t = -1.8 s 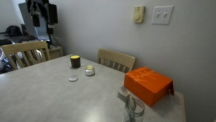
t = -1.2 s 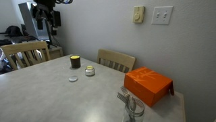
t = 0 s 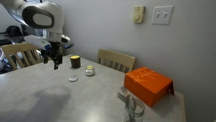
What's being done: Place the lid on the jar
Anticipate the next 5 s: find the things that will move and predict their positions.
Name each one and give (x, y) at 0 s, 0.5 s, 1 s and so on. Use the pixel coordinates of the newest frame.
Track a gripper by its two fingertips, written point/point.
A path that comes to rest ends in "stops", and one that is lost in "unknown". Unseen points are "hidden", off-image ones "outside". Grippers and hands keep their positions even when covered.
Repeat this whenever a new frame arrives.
gripper: (56, 68)/(46, 63) (59, 66)/(50, 62) (65, 75)/(57, 70) (66, 77)/(58, 73) (68, 79)/(62, 75) (74, 82)/(69, 77) (75, 81)/(70, 76) (77, 79)/(71, 74) (76, 79)/(71, 75) stops

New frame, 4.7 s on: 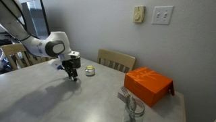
round silver lid: (73, 79) (76, 73) (79, 67) (82, 62) (83, 63) (84, 63) (86, 64) (89, 65) (89, 66) (90, 66) (91, 67)
gripper: (75, 80)/(71, 76) (76, 79)/(72, 76) (82, 68)/(77, 66) (85, 62)/(79, 61) (89, 62)/(82, 61) (90, 61)/(83, 60) (88, 66)/(82, 65) (93, 66)/(86, 65) (93, 65)/(86, 65) (93, 66)/(87, 65) (95, 67)/(88, 66)

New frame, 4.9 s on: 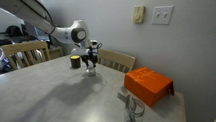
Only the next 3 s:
round silver lid: (91, 67) (91, 67) (90, 67) (89, 67) (88, 68) (85, 68) (84, 68)
small silver glass jar: (90, 71) (90, 71) (89, 71) (89, 71) (88, 71) (86, 71) (84, 71)
gripper: (95, 67)/(88, 66) (94, 67)/(88, 66) (93, 67)/(87, 66) (92, 67)/(86, 66) (91, 67)/(85, 66) (88, 69)/(82, 67) (87, 69)/(80, 67)

